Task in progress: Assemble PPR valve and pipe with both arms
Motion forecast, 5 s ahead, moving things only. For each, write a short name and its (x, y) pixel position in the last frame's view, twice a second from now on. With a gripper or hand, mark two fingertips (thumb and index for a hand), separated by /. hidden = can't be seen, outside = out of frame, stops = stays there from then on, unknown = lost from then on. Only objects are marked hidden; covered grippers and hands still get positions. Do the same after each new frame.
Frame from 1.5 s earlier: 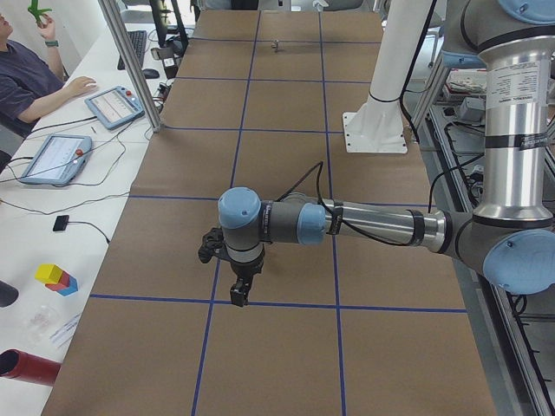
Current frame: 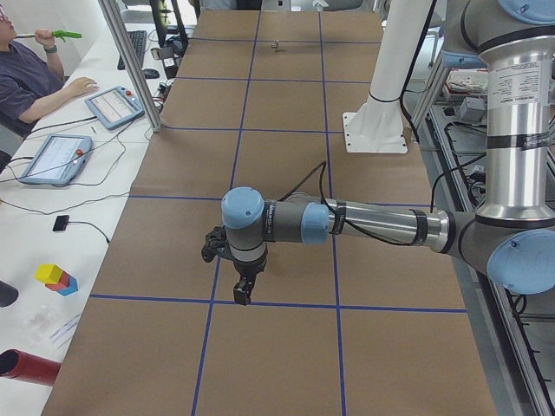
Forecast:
white and brass PPR valve: hidden hidden (257, 246) (257, 246) (257, 246) (257, 246) (257, 244) (257, 243) (256, 214) (253, 168) (250, 122)
hand on the left: (37, 34)/(50, 34) (36, 38)/(49, 39) (35, 42)/(49, 44) (36, 41)/(49, 43) (37, 40)/(50, 41) (38, 40)/(51, 41) (38, 41)/(52, 43) (39, 43)/(53, 45) (39, 42)/(52, 44) (38, 39)/(51, 40) (37, 36)/(50, 36)
robot's left gripper: (247, 301)/(260, 272) (237, 274)/(250, 247) (246, 247)/(253, 222) (251, 249)/(255, 226) (253, 254)/(258, 232) (255, 255)/(260, 233) (255, 255)/(259, 236) (256, 249)/(259, 239) (249, 214)/(251, 204) (247, 150)/(248, 142) (249, 117)/(249, 111)

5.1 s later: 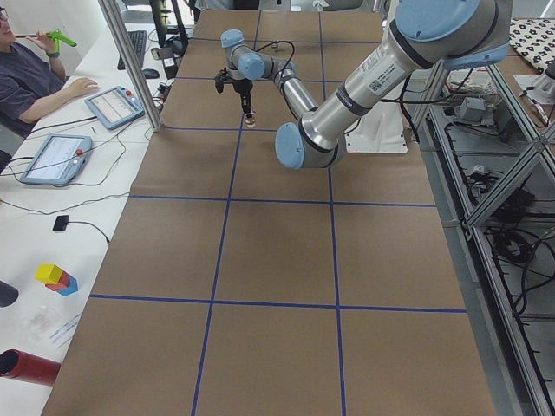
hand on the left: (37, 36)/(50, 36) (38, 36)/(45, 34) (38, 37)/(39, 32) (37, 37)/(40, 32) (35, 37)/(42, 32) (34, 37)/(42, 32) (34, 37)/(42, 33) (34, 37)/(42, 34) (35, 36)/(41, 31) (37, 34)/(39, 29) (38, 34)/(37, 25)
hand on the right: (86, 81)/(96, 82) (85, 80)/(95, 82) (84, 79)/(94, 81) (57, 63)/(59, 61) (24, 43)/(17, 36) (12, 36)/(2, 28) (12, 37)/(3, 29) (13, 38)/(4, 30) (22, 36)/(19, 29) (33, 34)/(35, 27) (40, 34)/(47, 30)
robot's left gripper: (249, 117)/(249, 110) (253, 119)/(254, 113) (257, 122)/(258, 116) (256, 124)/(257, 113) (254, 121)/(256, 108) (250, 128)/(253, 113) (240, 162)/(249, 145) (234, 182)/(245, 164) stops
robot's right gripper: (279, 8)/(276, 1) (278, 8)/(275, 2) (278, 8)/(275, 2) (278, 8)/(275, 2) (277, 8)/(274, 2) (274, 10)/(271, 4) (271, 23)/(268, 17) (272, 37)/(269, 31) (276, 43)/(273, 37) (278, 48)/(274, 41) (279, 50)/(275, 44)

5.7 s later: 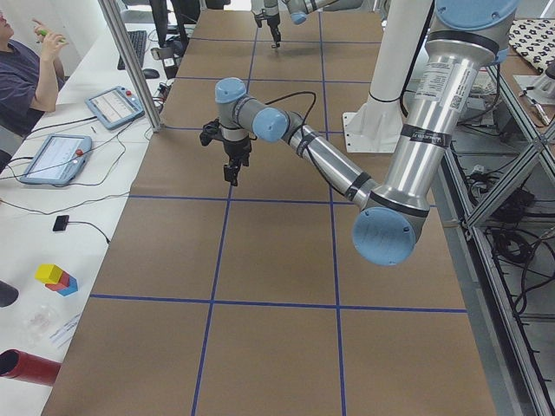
small metal pipe fitting: (275, 45) (272, 44) (266, 49) (259, 59) (251, 68) (253, 83) (257, 98) (256, 101) (255, 103) stops
hand on the left: (39, 33)/(34, 21) (40, 35)/(41, 28) (38, 36)/(42, 31) (34, 37)/(40, 32) (31, 37)/(38, 32) (30, 37)/(39, 33) stops
hand on the right: (49, 36)/(62, 36) (37, 32)/(48, 29) (34, 33)/(45, 28) (36, 35)/(47, 32) (37, 37)/(50, 36) (38, 39)/(51, 38) (38, 41)/(51, 40) (36, 38)/(49, 36) (34, 36)/(47, 32) (38, 37)/(47, 31) (42, 39)/(48, 30)
robot's left gripper: (234, 185)/(245, 167) (235, 186)/(245, 168) (233, 189)/(244, 171) (222, 215)/(237, 196) (224, 236)/(237, 215) (220, 250)/(234, 229) stops
robot's right gripper: (278, 50)/(276, 47) (276, 49)/(275, 47) (264, 42)/(263, 40) (249, 41)/(249, 38) (252, 69)/(253, 66) (254, 90)/(255, 87) (257, 100)/(258, 96) (256, 105)/(257, 101) stops

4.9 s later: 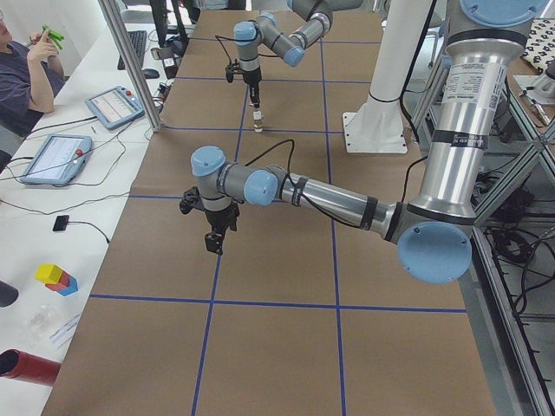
hand on the right: (42, 39)/(48, 29) (44, 40)/(52, 31) (49, 46)/(63, 42) (51, 50)/(68, 48) (45, 45)/(58, 40) (39, 40)/(47, 32) (39, 40)/(48, 34) (44, 46)/(58, 44) (48, 48)/(64, 48) (49, 45)/(60, 40) (49, 42)/(57, 35)

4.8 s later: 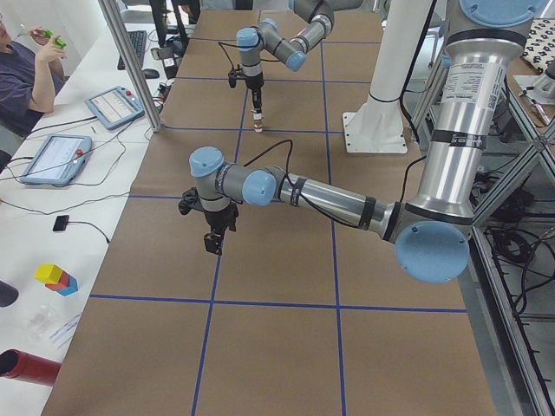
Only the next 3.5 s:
hand on the right: (49, 42)/(58, 36) (48, 41)/(56, 33) (49, 42)/(59, 34) (53, 45)/(65, 38) (49, 43)/(60, 35) (46, 41)/(55, 33) (44, 44)/(55, 40) (43, 47)/(55, 48)
robot's left gripper: (219, 254)/(232, 232) (217, 255)/(231, 233) (211, 260)/(225, 236) (210, 290)/(228, 264) (221, 312)/(237, 283) (225, 320)/(239, 289) (226, 315)/(240, 285) (228, 316)/(241, 285)
robot's right gripper: (257, 113)/(257, 108) (252, 92)/(254, 81) (253, 39)/(255, 29) (263, 18)/(261, 10) (271, 23)/(269, 17) (272, 22)/(271, 15) (273, 19)/(273, 12) (272, 15)/(272, 9)

